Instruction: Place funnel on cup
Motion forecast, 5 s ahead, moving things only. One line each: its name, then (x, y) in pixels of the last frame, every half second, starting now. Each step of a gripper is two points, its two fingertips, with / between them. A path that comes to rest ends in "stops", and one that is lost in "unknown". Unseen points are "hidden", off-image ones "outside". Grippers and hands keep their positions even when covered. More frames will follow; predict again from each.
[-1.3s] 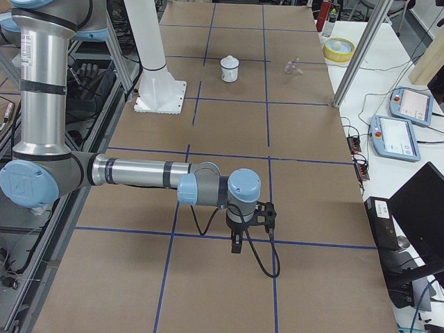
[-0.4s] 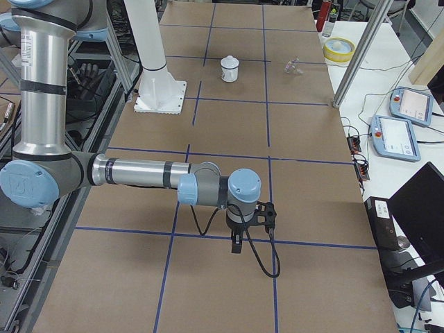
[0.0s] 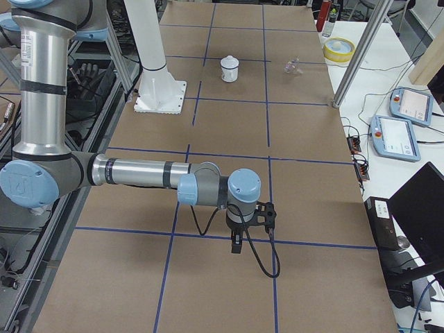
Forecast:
white lid with knob: (230, 61) (230, 61) (230, 61) (230, 61) (230, 61) (230, 61) (230, 61) (230, 60) (230, 58) (230, 57) (228, 52)
robot's left gripper: outside outside (254, 20)/(252, 23) (242, 41)/(243, 45) (232, 51)/(235, 59) (230, 54)/(232, 62) (229, 55)/(230, 63) (227, 56)/(229, 64) (227, 60)/(228, 63) (228, 57)/(228, 60) (224, 35)/(225, 38)

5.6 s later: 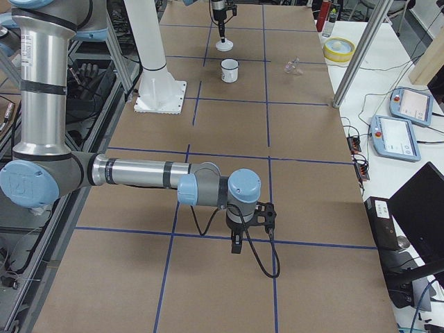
white lid with knob: (224, 45) (221, 52) (219, 59) stops
robot's left gripper: (222, 43)/(222, 45) (220, 56)/(220, 59) (217, 59)/(216, 62) (217, 58)/(216, 61) (225, 49)/(225, 55) (243, 42)/(248, 46) (266, 57)/(276, 55) (281, 65)/(292, 60) (287, 67)/(298, 61) (292, 65)/(300, 60) (294, 64)/(300, 60)

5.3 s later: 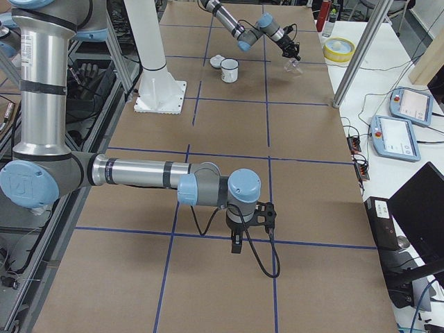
clear funnel: (292, 65) (290, 57) (288, 50) (272, 46) (250, 43) (235, 47) (231, 57) (230, 59) stops
robot's left gripper: (297, 62)/(298, 62) (302, 54)/(303, 54) (298, 46)/(298, 46) (277, 37)/(278, 37) (249, 43)/(249, 43) (240, 54)/(240, 55) (233, 65)/(233, 65) (229, 72)/(229, 72) (230, 71)/(230, 71) (230, 71)/(230, 71) (230, 67)/(232, 72)

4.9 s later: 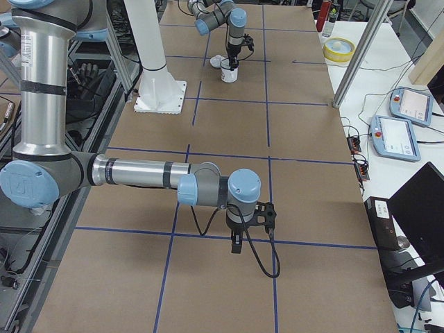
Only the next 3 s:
robot's left gripper: (230, 69)/(230, 71) (241, 43)/(243, 50) (259, 9)/(257, 16) outside outside stops

